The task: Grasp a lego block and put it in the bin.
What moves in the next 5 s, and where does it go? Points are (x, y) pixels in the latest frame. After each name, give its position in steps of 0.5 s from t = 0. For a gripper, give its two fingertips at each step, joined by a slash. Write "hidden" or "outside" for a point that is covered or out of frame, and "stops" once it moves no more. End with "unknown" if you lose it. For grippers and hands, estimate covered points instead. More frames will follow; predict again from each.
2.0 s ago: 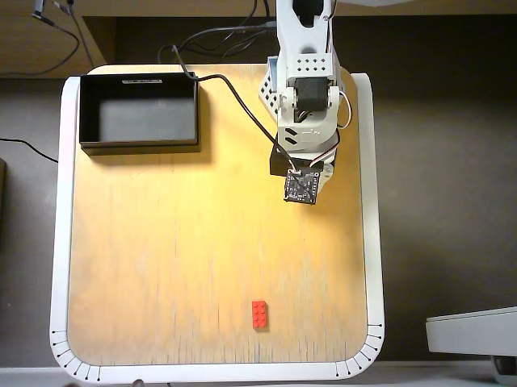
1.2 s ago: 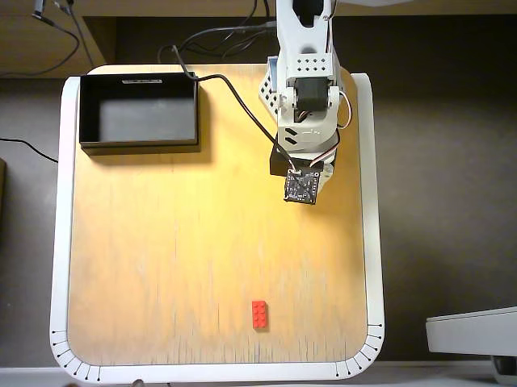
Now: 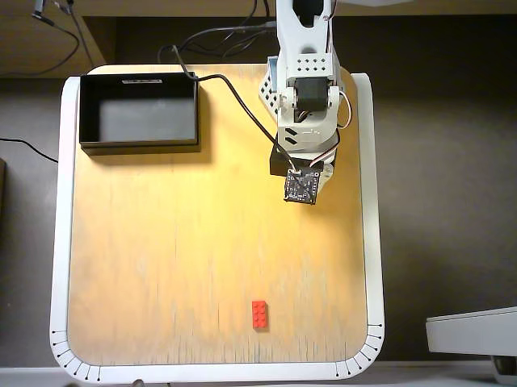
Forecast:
gripper: (330, 269)/(330, 269) (330, 269)/(330, 269) (333, 269)/(332, 269) (329, 275)/(329, 275) (333, 317)/(333, 317) (319, 356)/(319, 356) outside outside outside outside outside

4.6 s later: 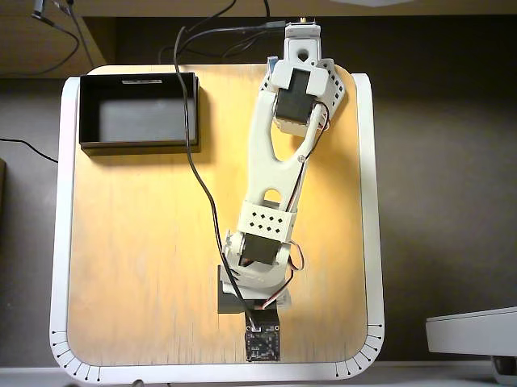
red lego brick: hidden hidden hidden hidden hidden hidden hidden hidden (218, 239) (185, 164) (161, 109)
gripper: outside outside outside outside outside outside outside outside (180, 327)/(184, 328) (97, 160)/(100, 166) (41, 56)/(44, 64)

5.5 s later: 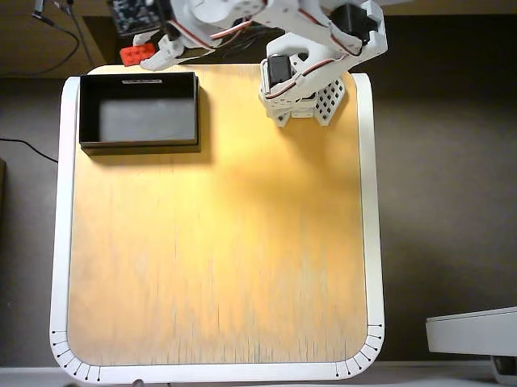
red lego brick: (137, 54) (122, 60) (99, 73) (106, 93) (109, 98) (125, 104) (150, 121) (155, 121) hidden (155, 121) (155, 121)
gripper: outside outside outside outside outside outside outside/(7, 125) outside outside (90, 286)/(90, 286) (195, 330)/(195, 330)

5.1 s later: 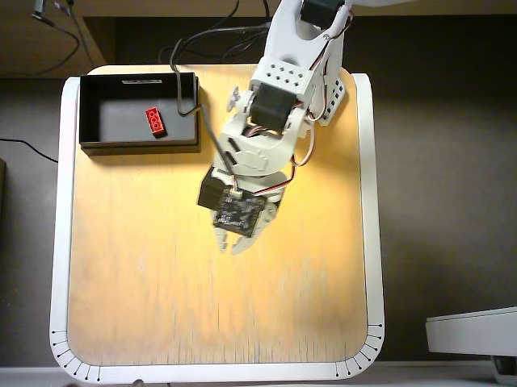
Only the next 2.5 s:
gripper: (221, 327)/(221, 327) (330, 267)/(330, 268) (339, 258)/(339, 258) (329, 263)/(329, 263) (319, 269)/(319, 269) (319, 270)/(318, 270)

